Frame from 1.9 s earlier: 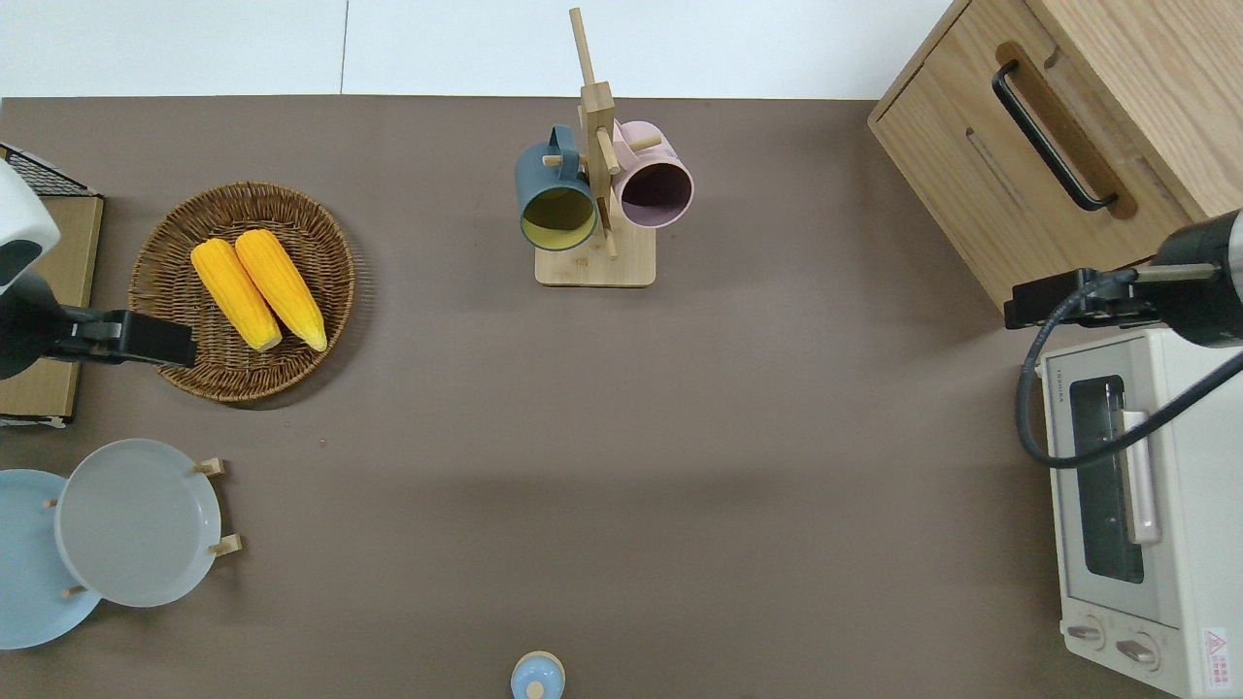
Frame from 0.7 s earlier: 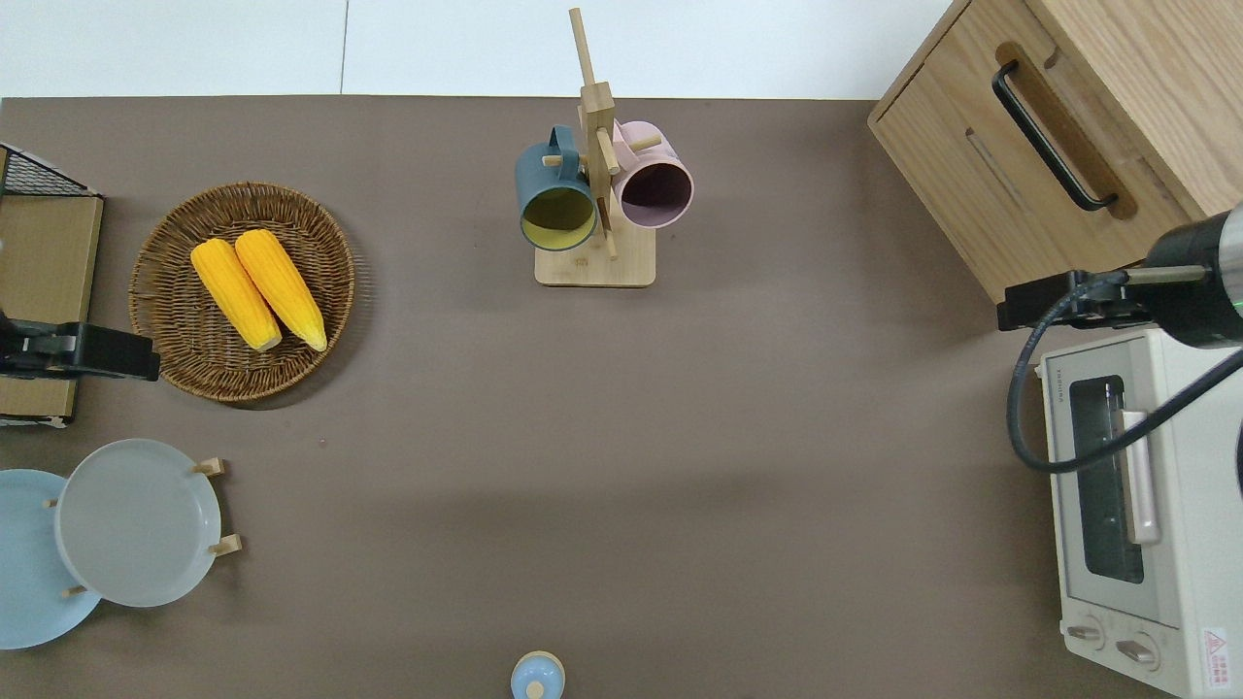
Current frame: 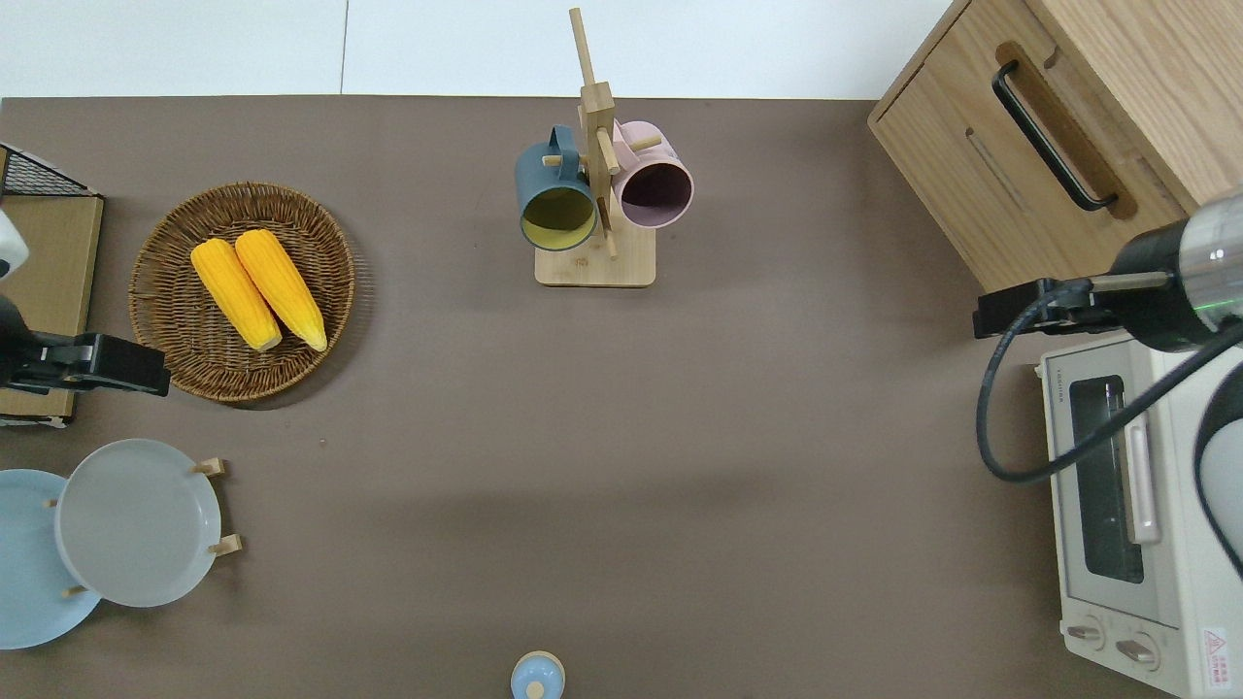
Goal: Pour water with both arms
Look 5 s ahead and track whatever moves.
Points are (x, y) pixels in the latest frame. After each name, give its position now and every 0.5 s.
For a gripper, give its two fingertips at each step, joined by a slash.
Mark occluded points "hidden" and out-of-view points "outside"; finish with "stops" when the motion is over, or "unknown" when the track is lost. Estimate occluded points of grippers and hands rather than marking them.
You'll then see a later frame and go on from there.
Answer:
pink mug: (653, 177) (653, 177) (653, 177) (653, 177) (653, 177) (653, 176) (655, 171) (657, 166) (660, 160) (676, 153) (696, 143)
left gripper: (167, 386)/(167, 367) (107, 397)/(109, 378) outside outside outside outside outside outside outside outside outside
right gripper: (975, 328)/(979, 307) (844, 355)/(839, 334) (740, 324)/(734, 305) (669, 281)/(663, 263) (664, 240)/(670, 235) (664, 202)/(682, 209) (668, 197)/(685, 205) (671, 192)/(689, 200) (676, 188)/(694, 195) (692, 181)/(709, 189) (716, 170)/(733, 178)

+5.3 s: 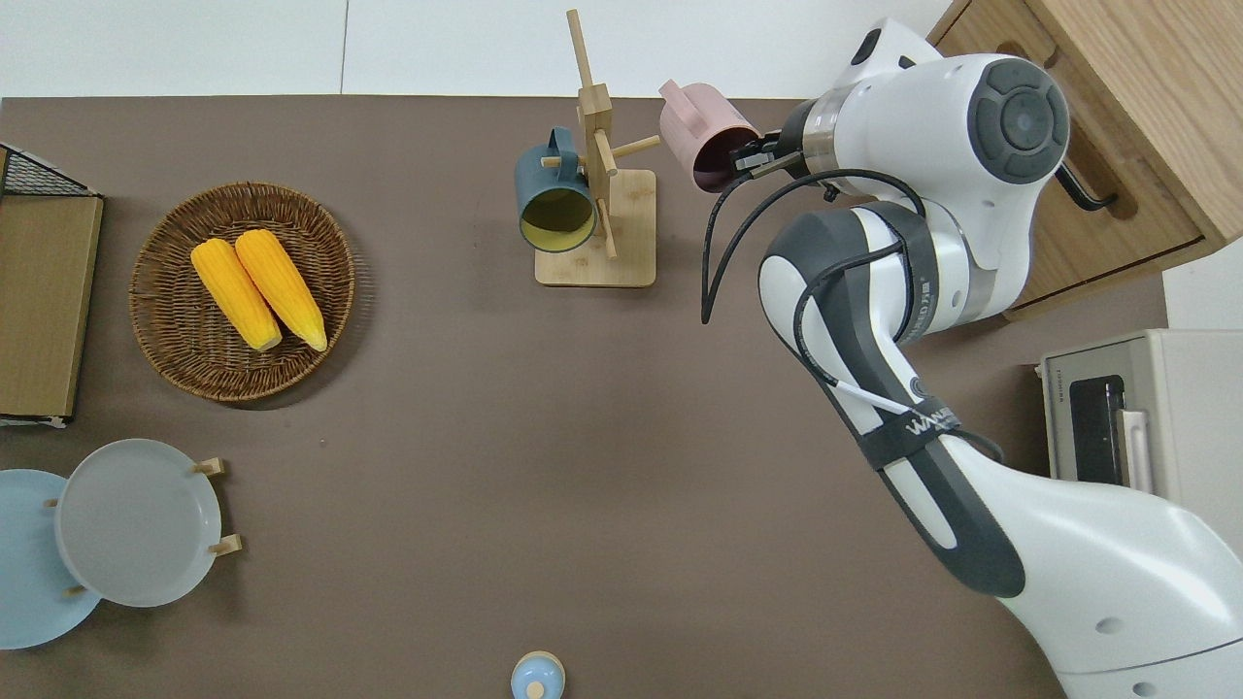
pink mug: (709, 136) (734, 141) (760, 147) (758, 218) (753, 299) (707, 360) (617, 399) (531, 433) (499, 424) (464, 421) (466, 410)
clear water bottle with dark base: hidden hidden hidden hidden hidden hidden hidden (118, 399) (174, 423) (232, 437) (246, 440)
left gripper: outside outside outside outside outside outside outside (112, 422)/(112, 371) (167, 445)/(177, 394) (226, 460)/(244, 410) (239, 462)/(258, 413)
right gripper: (732, 161)/(750, 169) (760, 162)/(778, 170) (789, 163)/(806, 171) (783, 230)/(799, 237) (771, 308)/(787, 313) (722, 364)/(738, 365) (630, 395)/(646, 391) (542, 422)/(557, 414) (507, 414)/(523, 404) (472, 410)/(488, 399) (472, 391)/(494, 392)

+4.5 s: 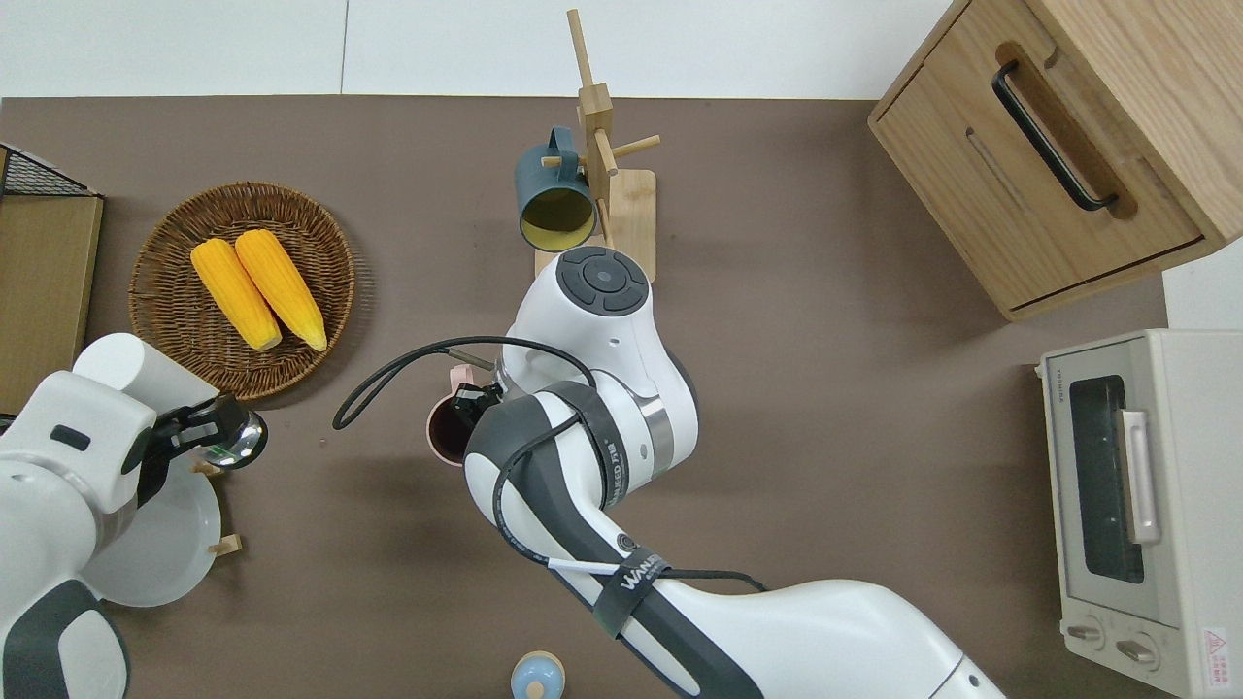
clear water bottle with dark base: (231, 437) (245, 440) (258, 442) (315, 468) (379, 497) (431, 522) (442, 528) (450, 530) (454, 524) stops
left gripper: (225, 460)/(243, 410) (238, 462)/(257, 412) (251, 464)/(272, 415) (306, 486)/(334, 446) (368, 512)/(403, 481) (419, 532)/(461, 510) (426, 532)/(473, 517) (431, 528)/(483, 518) (432, 515)/(487, 507) (433, 501)/(490, 495) (431, 495)/(490, 490)
right gripper: (472, 412)/(488, 400) (472, 393)/(494, 393) (472, 373)/(500, 385) (616, 346)/(634, 348) (782, 318)/(787, 307) (925, 294)/(919, 273) (973, 291)/(970, 269) (1007, 290)/(1005, 267) stops

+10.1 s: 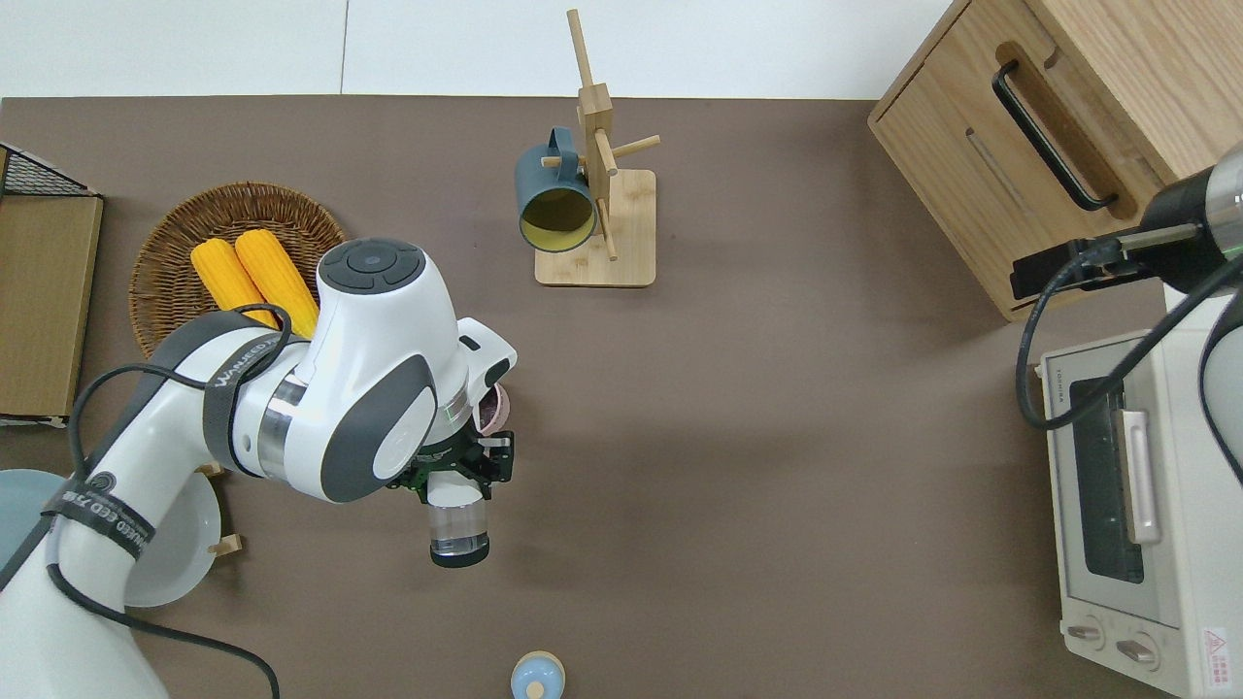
clear water bottle with dark base: (456, 509) (455, 520) (460, 528) (459, 535) (395, 490) (359, 464) hidden hidden hidden hidden hidden
left gripper: (423, 489)/(489, 485) (422, 496)/(488, 492) (430, 504)/(492, 496) (431, 514)/(490, 504) (368, 471)/(423, 457) (332, 447)/(385, 429) outside outside outside outside outside

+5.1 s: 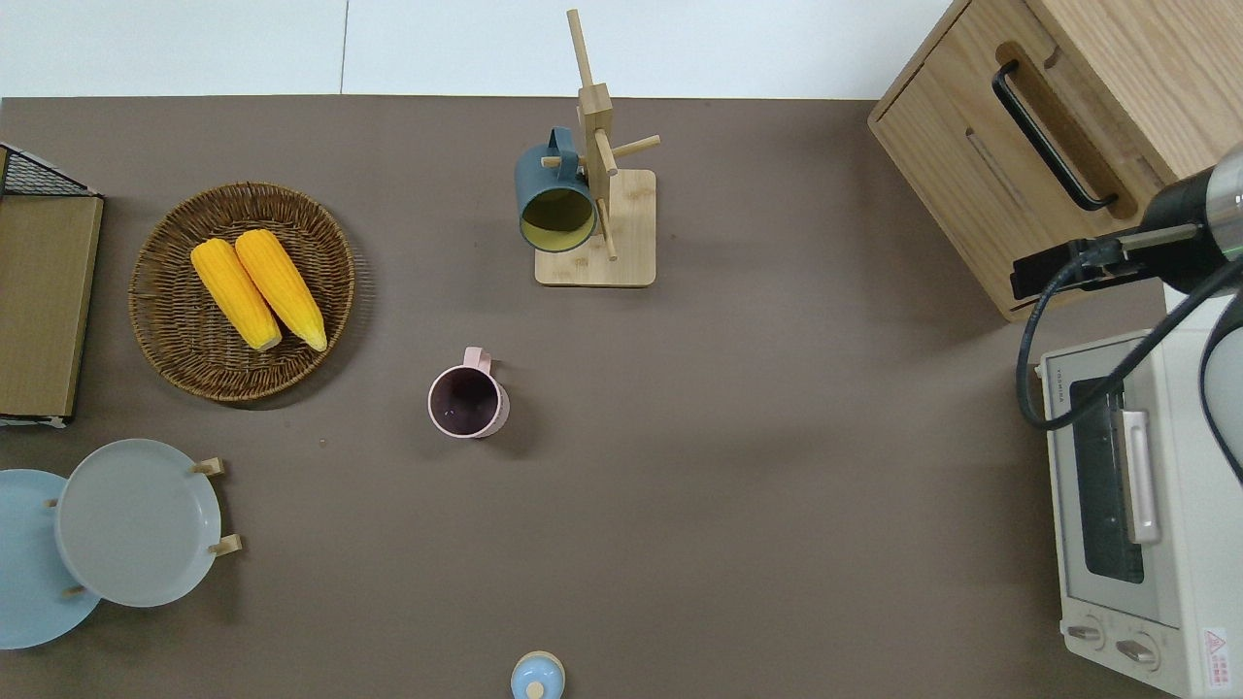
left gripper: outside outside outside outside outside outside outside outside (29, 353)/(29, 336) (95, 345)/(95, 326) (164, 343)/(163, 323)

